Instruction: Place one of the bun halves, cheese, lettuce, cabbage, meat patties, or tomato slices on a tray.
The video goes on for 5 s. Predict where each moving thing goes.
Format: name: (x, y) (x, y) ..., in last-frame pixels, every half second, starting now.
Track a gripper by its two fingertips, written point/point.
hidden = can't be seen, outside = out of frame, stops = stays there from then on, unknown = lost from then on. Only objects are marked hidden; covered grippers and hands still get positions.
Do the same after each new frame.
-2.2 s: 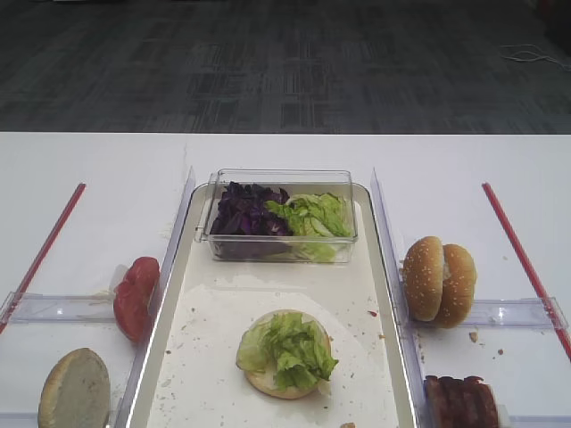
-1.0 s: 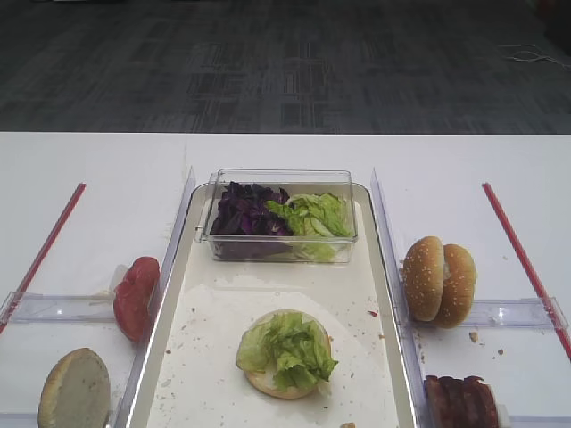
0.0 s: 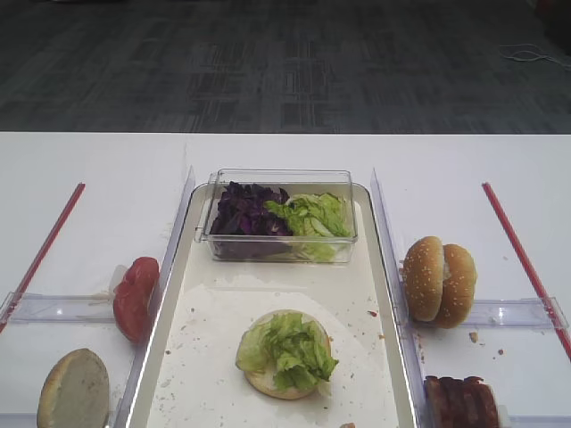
robot's left gripper: outside outside outside/(2, 259) outside/(17, 263) (82, 267)/(125, 275) (119, 271)/(161, 280) (125, 286)/(166, 295) (136, 285)/(178, 291) (137, 292)/(175, 298) (135, 290)/(154, 294) (138, 289)/(147, 291)

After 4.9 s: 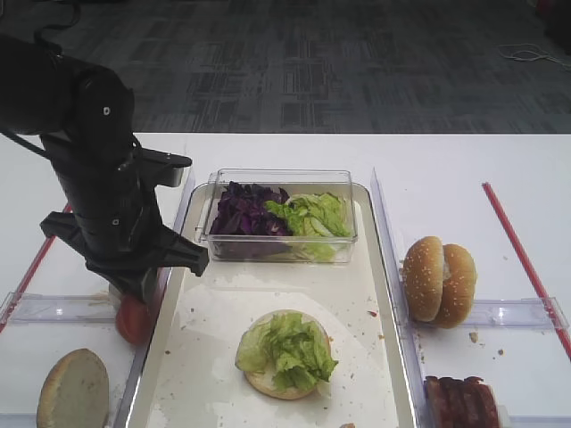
red tomato slice: (138, 299) (138, 270) (201, 272) (311, 301) (290, 303) (292, 326) (284, 337) (280, 343) (277, 349) stops
robot's left gripper: (138, 291)/(147, 293) (138, 257)/(147, 258) (182, 273)/(191, 275) (311, 292)/(320, 292) (288, 298)/(296, 297) (292, 323)/(299, 321) (278, 331)/(284, 329) (264, 336)/(284, 332) (240, 345)/(270, 344) (252, 286)/(282, 285) (222, 254)/(254, 257)

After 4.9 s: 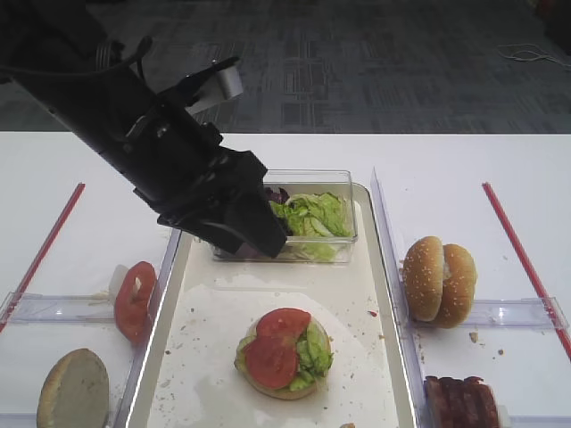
robot's left gripper: (242, 247)/(274, 247) (118, 255)/(154, 268) (69, 245)/(109, 253) outside/(8, 236) outside outside outside stops

